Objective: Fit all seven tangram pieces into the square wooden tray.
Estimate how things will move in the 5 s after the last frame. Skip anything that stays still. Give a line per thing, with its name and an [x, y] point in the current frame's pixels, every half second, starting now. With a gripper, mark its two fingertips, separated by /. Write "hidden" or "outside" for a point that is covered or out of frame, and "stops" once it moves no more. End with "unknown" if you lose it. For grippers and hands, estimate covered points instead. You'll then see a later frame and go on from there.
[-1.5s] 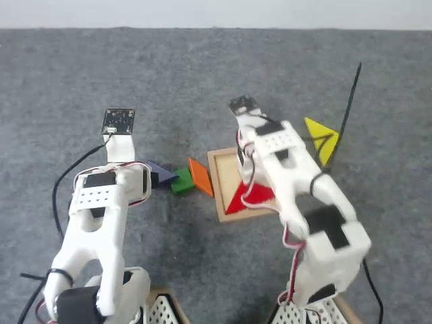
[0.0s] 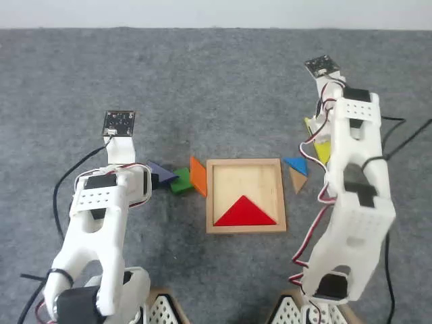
large yellow triangle: [322, 139] [322, 139] [322, 139] [322, 139] [322, 142] [334, 161] [340, 171] stops
right gripper: [313, 131]/[329, 125] [312, 138]/[329, 134] [311, 146]/[329, 142] [311, 146]/[328, 140] [311, 148]/[329, 140] [321, 151]/[338, 147] [325, 156]/[344, 155] [325, 162]/[345, 162] [323, 165]/[346, 167] [322, 169]/[346, 171] [321, 172]/[345, 174]

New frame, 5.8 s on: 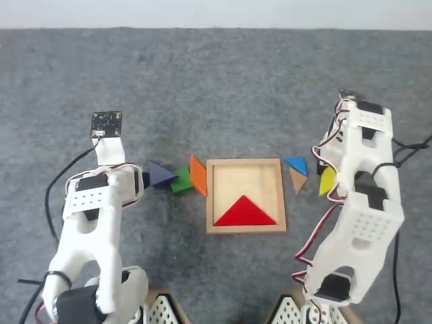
large yellow triangle: [335, 173] [307, 173] [278, 173] [252, 175] [231, 185] [231, 191] [227, 194] stops
right gripper: [322, 171]/[342, 172] [294, 171]/[315, 170] [267, 170]/[287, 168] [240, 172]/[261, 168] [219, 181]/[240, 176] [219, 188]/[240, 183] [215, 192]/[236, 186] [214, 191]/[236, 187] [213, 191]/[235, 187] [211, 191]/[235, 188] [232, 164]/[254, 161]

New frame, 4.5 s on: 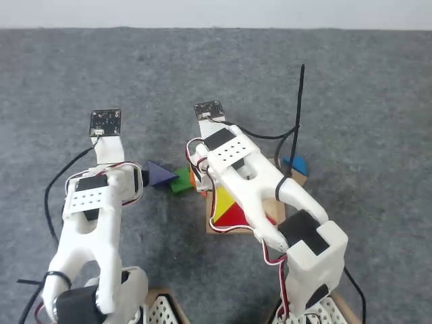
orange parallelogram: [198, 176] [198, 176] [198, 176] [195, 170] [191, 164] [187, 158] [185, 158] [184, 158] [178, 156] [179, 156] [181, 158]
left gripper: [147, 179]/[130, 181] [147, 179]/[130, 181] [175, 166]/[157, 161] [178, 161]/[161, 155] [181, 157]/[165, 149] [184, 152]/[169, 144] [191, 161]/[174, 149] [198, 170]/[179, 155] [194, 154]/[175, 145] [199, 147]/[179, 143] [198, 153]/[178, 148]
right gripper: [211, 191]/[235, 188] [232, 164]/[254, 161] [297, 207]/[317, 205] [297, 208]/[317, 206] [296, 210]/[316, 208] stops

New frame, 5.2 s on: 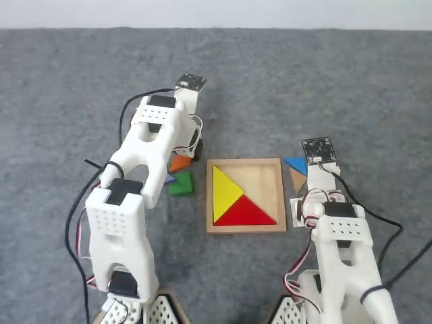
orange parallelogram: [183, 159] [182, 154] [183, 152] [182, 153] [182, 153] [191, 148] [194, 146] [197, 145] [198, 144] [200, 135] [231, 161]
left gripper: [197, 157]/[178, 151] [194, 150]/[178, 142] [203, 145]/[185, 137] [197, 154]/[180, 145] [194, 155]/[180, 145] [196, 152]/[186, 142] [200, 152]/[189, 140] [203, 152]/[191, 139] [205, 152]/[194, 138] [205, 143]/[195, 130] [234, 170]/[228, 156]
right gripper: [296, 212]/[316, 210] [296, 212]/[316, 210] [296, 212]/[316, 210] [296, 212]/[316, 210] [296, 212]/[316, 210] [296, 212]/[316, 210] [296, 212]/[316, 210] [296, 212]/[316, 210] [296, 212]/[316, 210] [296, 212]/[316, 210] [309, 211]/[329, 212]

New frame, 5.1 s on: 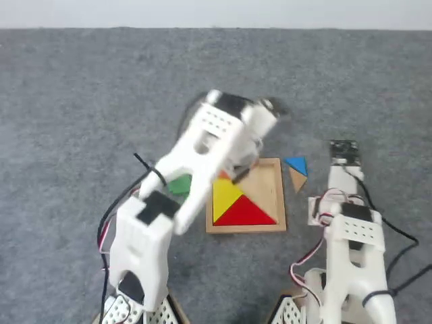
orange parallelogram: [239, 168] [250, 178] [245, 171] [244, 169] [242, 174] [240, 169] stops
left gripper: [241, 177]/[236, 163] [248, 188]/[246, 172] [243, 179]/[241, 165] [241, 178]/[240, 163] [244, 181]/[242, 167] [246, 176]/[242, 162] [244, 175]/[240, 161] [244, 168]/[239, 155] [216, 153]/[205, 143] [181, 174]/[166, 171] [178, 175]/[163, 173]
right gripper: [313, 211]/[332, 212] [320, 211]/[339, 213] [320, 211]/[339, 213] [320, 211]/[339, 213] [320, 211]/[339, 213] [320, 211]/[339, 213] [320, 211]/[339, 213] [320, 211]/[339, 213] [320, 211]/[339, 213] [322, 206]/[341, 208] [306, 183]/[324, 181]

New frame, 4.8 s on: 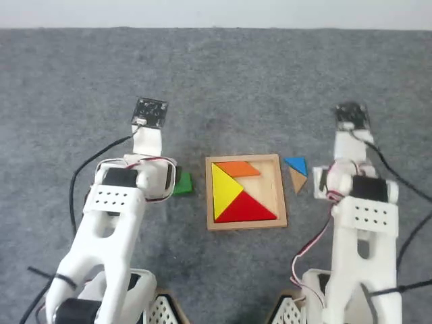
small tan triangle: [298, 180] [298, 180] [298, 180] [298, 180] [298, 180] [298, 180] [303, 180] [308, 180] hidden hidden hidden
right gripper: [318, 186]/[337, 186] [287, 177]/[305, 173] [288, 182]/[306, 180] [287, 178]/[305, 176] [286, 174]/[304, 173] [286, 171]/[304, 169] [292, 176]/[310, 174] [299, 180]/[316, 180] [299, 182]/[315, 180] stops

